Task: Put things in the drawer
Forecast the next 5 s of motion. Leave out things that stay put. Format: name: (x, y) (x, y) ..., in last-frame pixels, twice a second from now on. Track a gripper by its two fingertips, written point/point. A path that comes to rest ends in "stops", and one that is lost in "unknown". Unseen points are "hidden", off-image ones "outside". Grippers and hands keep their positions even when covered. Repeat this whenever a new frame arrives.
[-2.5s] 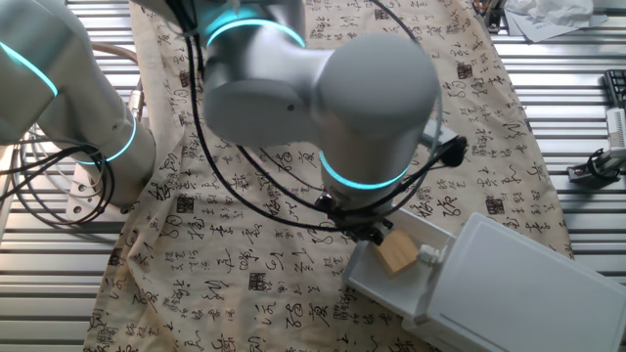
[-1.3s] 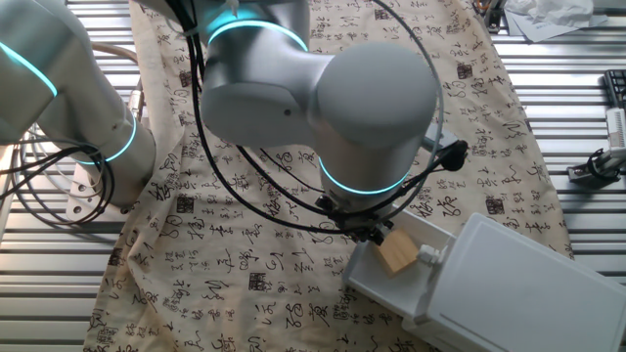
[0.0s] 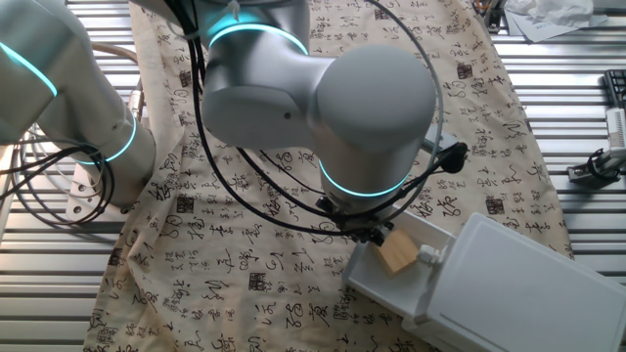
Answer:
gripper: (351, 229)/(351, 229) (353, 229)/(353, 229) (356, 228)/(356, 228) (356, 229)/(356, 229) (358, 231)/(358, 231) (360, 234)/(360, 234) (360, 234)/(360, 234) (360, 234)/(360, 234) (364, 236)/(364, 236) stops

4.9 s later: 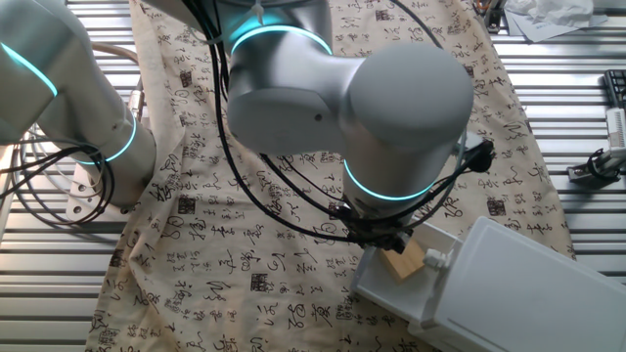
gripper: (367, 238)/(367, 238) (366, 238)/(366, 238) (362, 239)/(362, 239) (361, 239)/(361, 239) (362, 240)/(362, 240) (368, 241)/(368, 241) (374, 246)/(374, 246) (375, 245)/(375, 245) (373, 237)/(373, 237) (378, 226)/(378, 226) (377, 225)/(377, 225)

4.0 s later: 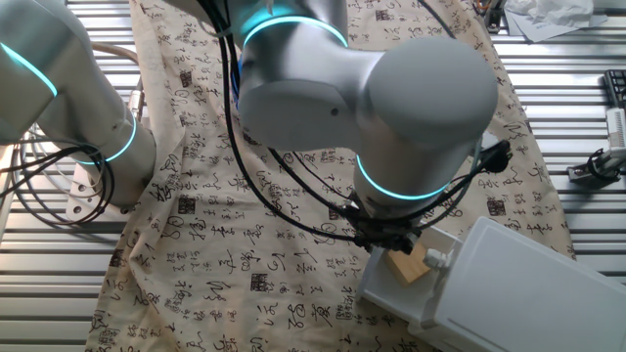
white plastic drawer with black knob: (433, 283) (433, 283) (433, 283) (433, 283) (434, 283) (438, 284) (444, 289) (450, 293) (453, 294) (459, 298) (463, 304)
wooden block: (410, 262) (410, 262) (410, 262) (410, 262) (411, 262) (414, 263) (419, 268) (424, 272) (427, 274) (432, 278) (435, 283)
gripper: (373, 237)/(373, 237) (378, 226)/(378, 226) (377, 225)/(377, 225) (378, 226)/(378, 226) (380, 227)/(380, 227) (386, 230)/(386, 230) (389, 234)/(389, 234) (395, 240)/(395, 240) (400, 241)/(400, 241) (408, 245)/(408, 245) (414, 250)/(414, 250)

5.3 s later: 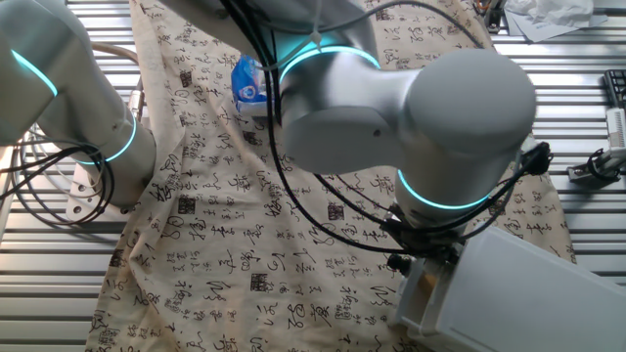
gripper: (415, 250)/(415, 250) (416, 250)/(416, 250) (416, 249)/(416, 249) (417, 250)/(417, 250) (421, 249)/(421, 249) (421, 243)/(421, 243) (419, 236)/(419, 236) (413, 226)/(413, 226) (412, 230)/(412, 230) stops

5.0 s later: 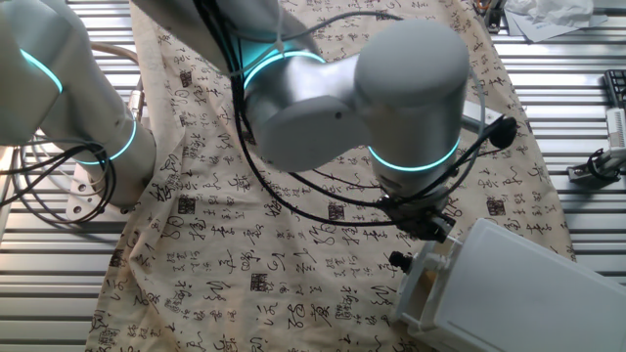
white plastic drawer with black knob: (466, 301) (467, 302) (469, 303) (472, 304) (477, 306) stops
gripper: (414, 233)/(414, 233) (421, 237)/(421, 237) (423, 238)/(423, 238) (430, 243)/(430, 243) (435, 245)/(435, 245) (435, 243)/(435, 243) stops

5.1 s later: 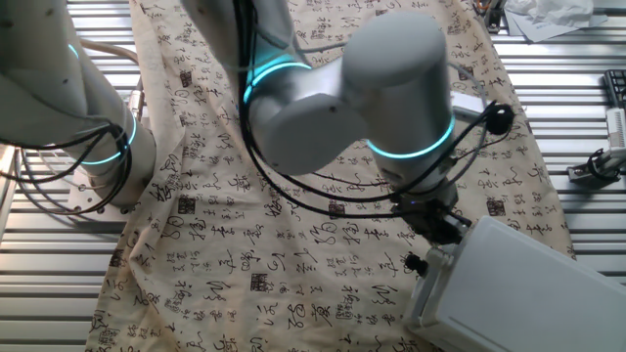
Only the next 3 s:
gripper: (437, 238)/(437, 238) (427, 240)/(427, 240) (420, 242)/(420, 242) (415, 238)/(415, 238) (407, 220)/(407, 220) (399, 209)/(399, 209) (394, 196)/(394, 196)

